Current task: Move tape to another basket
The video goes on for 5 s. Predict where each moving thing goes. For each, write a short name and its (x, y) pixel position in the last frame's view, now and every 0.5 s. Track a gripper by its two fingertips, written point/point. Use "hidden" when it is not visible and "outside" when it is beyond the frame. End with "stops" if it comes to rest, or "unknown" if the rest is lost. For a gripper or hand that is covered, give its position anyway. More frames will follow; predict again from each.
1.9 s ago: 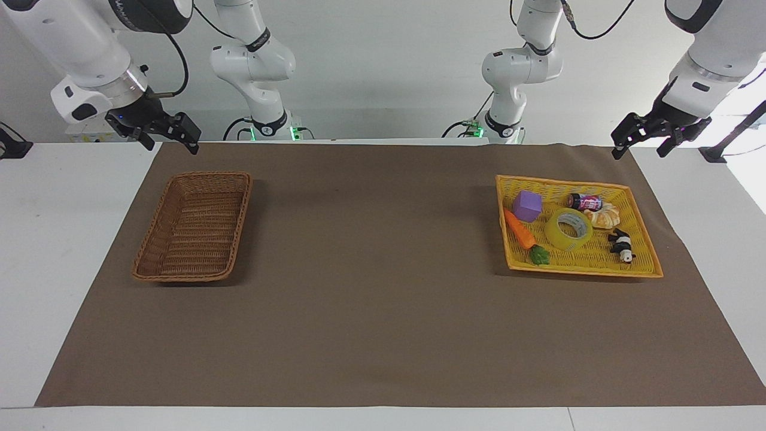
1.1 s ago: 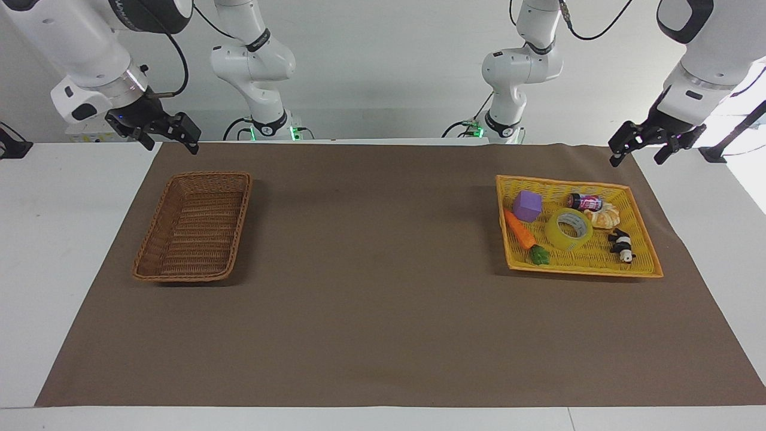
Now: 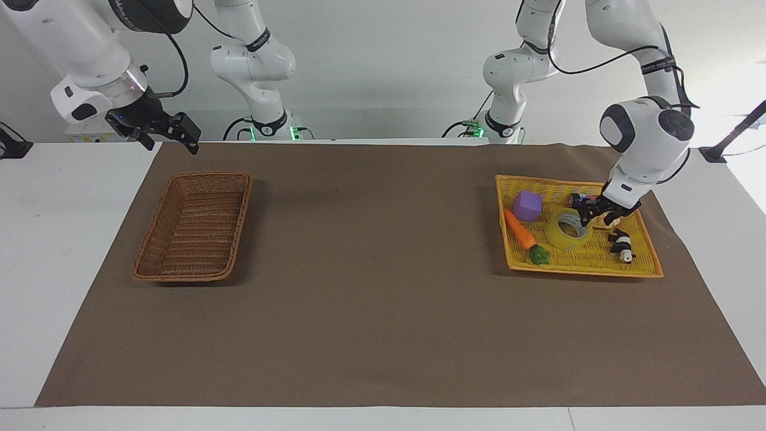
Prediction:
yellow tape roll: (569, 229) (569, 229) (569, 229) (565, 228) (583, 221) (488, 215) (437, 212) stops
robot's left gripper: (584, 225)/(606, 224) (578, 228)/(599, 226) (568, 228)/(586, 228) (575, 233)/(582, 233) (595, 227)/(603, 227) (486, 231)/(494, 231) (445, 223)/(453, 224) stops
robot's right gripper: (153, 147)/(194, 151) (153, 147)/(194, 151) (153, 147)/(194, 151) (153, 147)/(194, 151) (153, 147)/(194, 151) (153, 147)/(194, 151) (177, 153)/(215, 145) (251, 178)/(272, 155) (335, 216)/(356, 191) (381, 216)/(403, 193) (398, 215)/(420, 195)

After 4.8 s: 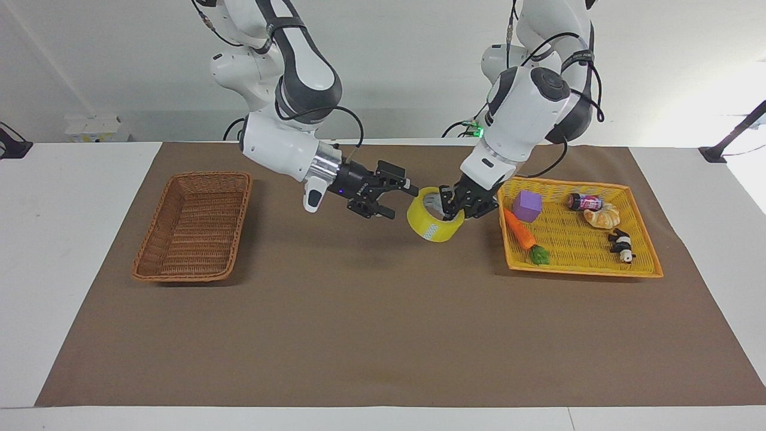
yellow tape roll: (436, 214) (436, 214) (436, 214) (436, 214) (436, 215) (431, 217) (367, 221) (260, 206) (206, 197) (209, 206) (208, 212)
robot's left gripper: (446, 225)/(454, 226) (446, 225)/(454, 226) (446, 225)/(454, 226) (446, 225)/(454, 226) (446, 225)/(454, 226) (450, 217)/(482, 222) (584, 197)/(628, 197) (647, 195)/(694, 189) (644, 194)/(690, 188) (659, 192)/(704, 184) (640, 158)/(680, 156)
robot's right gripper: (395, 215)/(417, 194) (399, 219)/(420, 201) (407, 216)/(428, 196) (413, 216)/(432, 199) (418, 215)/(431, 204) (417, 217)/(429, 207) (370, 226)/(379, 215) (240, 212)/(246, 201) (191, 196)/(195, 186) (198, 210)/(205, 201) (196, 215)/(207, 202)

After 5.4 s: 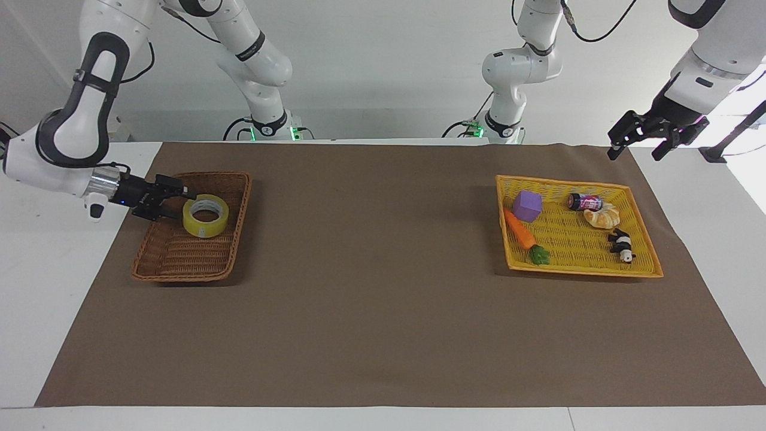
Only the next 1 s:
robot's right gripper: (178, 215)/(195, 197) (147, 200)/(175, 182) (137, 165)/(178, 162)

